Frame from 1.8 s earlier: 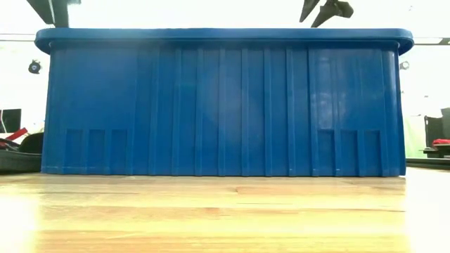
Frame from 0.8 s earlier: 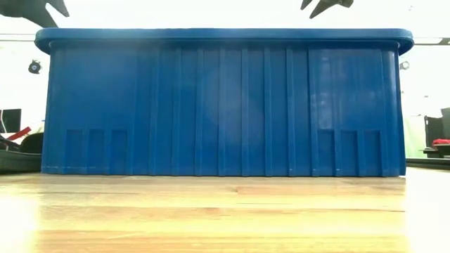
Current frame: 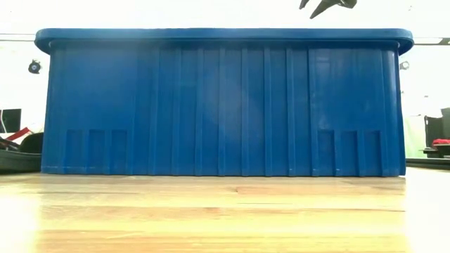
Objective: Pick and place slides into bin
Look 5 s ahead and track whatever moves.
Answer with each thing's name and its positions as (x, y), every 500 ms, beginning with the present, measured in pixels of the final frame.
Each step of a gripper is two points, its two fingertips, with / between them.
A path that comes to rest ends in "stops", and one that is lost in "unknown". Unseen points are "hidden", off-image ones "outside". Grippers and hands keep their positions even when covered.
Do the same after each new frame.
blue plastic bin: (224, 102) (224, 102) (224, 102) (224, 102) (224, 102) (224, 102) (224, 102) (225, 102) (230, 101) (238, 100) (247, 99)
left gripper: outside outside (120, 30)/(122, 27) (82, 48)/(87, 44) (51, 70)/(59, 67) (25, 89)/(35, 73) (43, 82)/(53, 75) (49, 86)/(59, 84) (47, 106)/(58, 104) (39, 118)/(51, 113) (32, 128)/(44, 120)
right gripper: (300, 9)/(310, 18) (300, 9)/(311, 18) (300, 11)/(311, 21) (300, 12)/(310, 21) (301, 13)/(311, 22) (302, 15)/(311, 22) stops

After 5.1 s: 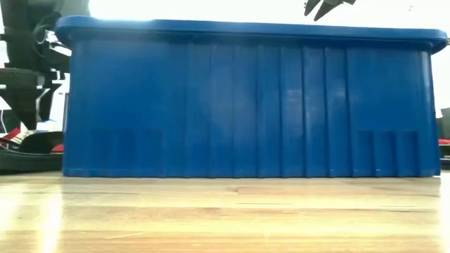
black slide sandal: (32, 156) (32, 156) (32, 156) (32, 156) (32, 156) (32, 156) (33, 156) (33, 156) (33, 151) (22, 143) (20, 138)
left gripper: (32, 130)/(45, 121) (55, 134)/(63, 132) (51, 135)/(58, 131) (49, 139)/(55, 136) (48, 142)/(55, 138) (49, 144)/(59, 138) (50, 145)/(62, 139) (53, 146)/(59, 142) (51, 142)/(56, 140) (27, 131)/(32, 128) (22, 120)/(27, 117)

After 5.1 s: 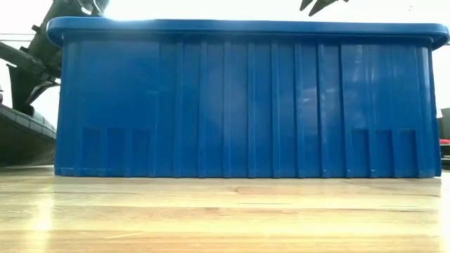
black slide sandal: (20, 137) (19, 136) (17, 133) (16, 130) (13, 126) (15, 118) (17, 107) (20, 96) (22, 84) (29, 57) (32, 36)
left gripper: (22, 118)/(26, 115) (17, 115)/(21, 112) (9, 108)/(14, 105) (1, 100)/(5, 98) (0, 89)/(1, 87) (0, 80)/(0, 77) (1, 69)/(3, 66) (3, 58)/(6, 55) (5, 47)/(10, 44) (10, 20)/(15, 18) outside

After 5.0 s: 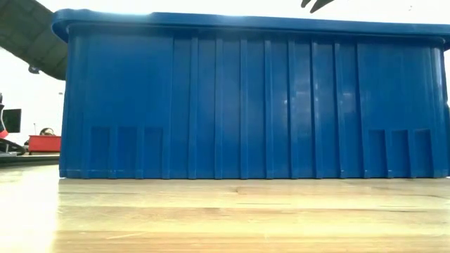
black slide sandal: (32, 35) (41, 18) (78, 12) (103, 10) hidden hidden hidden hidden hidden hidden hidden
left gripper: outside outside outside outside (149, 44)/(155, 44) (178, 71)/(183, 71) (199, 98)/(205, 98) (208, 117)/(218, 117) (210, 122)/(228, 122) (215, 103)/(239, 103) (226, 63)/(249, 63)

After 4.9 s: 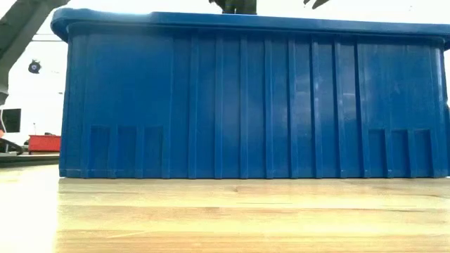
left gripper: (226, 63)/(249, 63) outside outside outside outside outside outside outside (116, 21)/(112, 28) (120, 30)/(117, 37) (125, 42)/(122, 49)
right gripper: (304, 4)/(313, 9) (308, 0)/(316, 2) outside outside outside outside outside outside (359, 19)/(366, 25) stops

